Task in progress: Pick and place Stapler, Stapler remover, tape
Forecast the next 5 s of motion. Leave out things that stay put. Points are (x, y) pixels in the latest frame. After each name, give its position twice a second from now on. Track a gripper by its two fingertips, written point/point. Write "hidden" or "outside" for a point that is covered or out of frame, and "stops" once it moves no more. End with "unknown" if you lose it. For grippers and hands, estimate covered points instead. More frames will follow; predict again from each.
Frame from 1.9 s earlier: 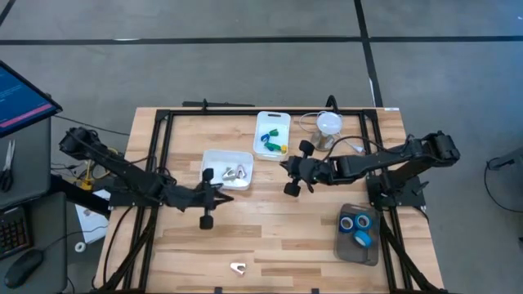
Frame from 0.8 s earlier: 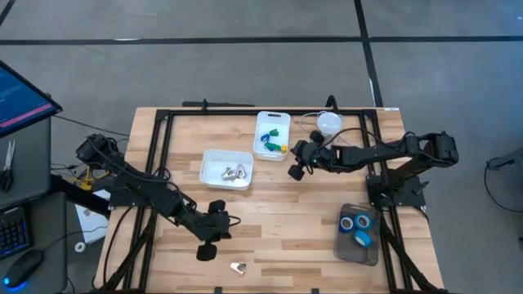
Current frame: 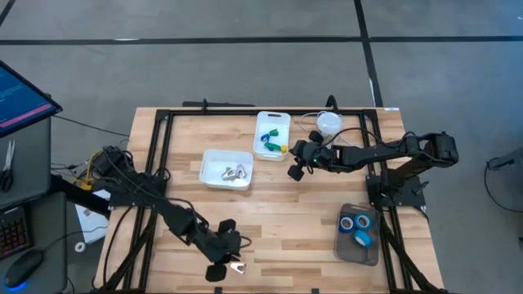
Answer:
robot's left gripper: (239, 257)/(238, 261) (239, 258)/(239, 258) (236, 265)/(236, 266) (240, 255)/(238, 265) (239, 254)/(237, 264) (241, 255)/(239, 265) (246, 262)/(244, 270) (245, 263)/(245, 264) (245, 203)/(245, 204) (232, 154)/(232, 155) (224, 159)/(225, 160)

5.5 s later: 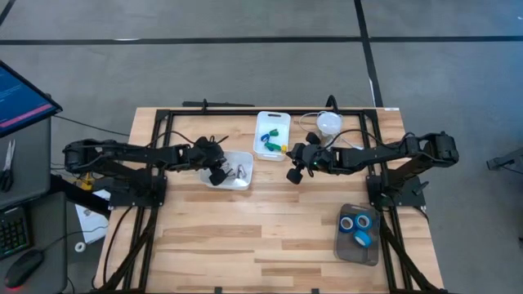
robot's left gripper: (224, 158)/(225, 161) (226, 158)/(228, 162) (235, 165)/(235, 170) (212, 149)/(213, 155) (210, 147)/(211, 154) (201, 147)/(202, 153) (182, 145)/(183, 152) (178, 147)/(179, 153) (178, 147)/(179, 153) (179, 146)/(180, 153) (184, 149)/(185, 155)
robot's right gripper: (286, 154)/(286, 154) (286, 154)/(286, 154) (281, 157)/(281, 157) (292, 151)/(292, 151) (299, 153)/(299, 153) (310, 152)/(310, 152) (321, 152)/(321, 152) (330, 150)/(330, 150) (342, 153)/(342, 153) (355, 147)/(355, 147) (347, 153)/(347, 153)

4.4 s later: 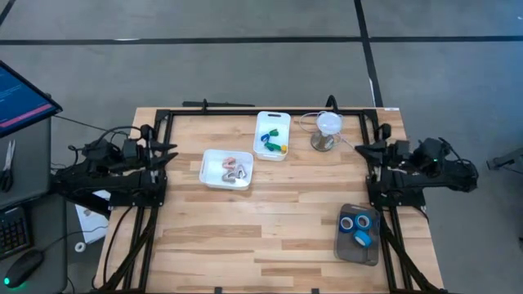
robot's left gripper: (178, 147)/(179, 153) (181, 147)/(182, 153) (192, 155)/(193, 160) (192, 154)/(193, 160) (192, 154)/(192, 159) (192, 154)/(192, 159) (196, 161)/(196, 167) (201, 167)/(200, 173) (206, 173)/(205, 178) stops
robot's right gripper: (354, 149)/(354, 149) (351, 151)/(351, 151) (337, 159)/(337, 159) (329, 165)/(329, 165) (329, 179)/(329, 179) stops

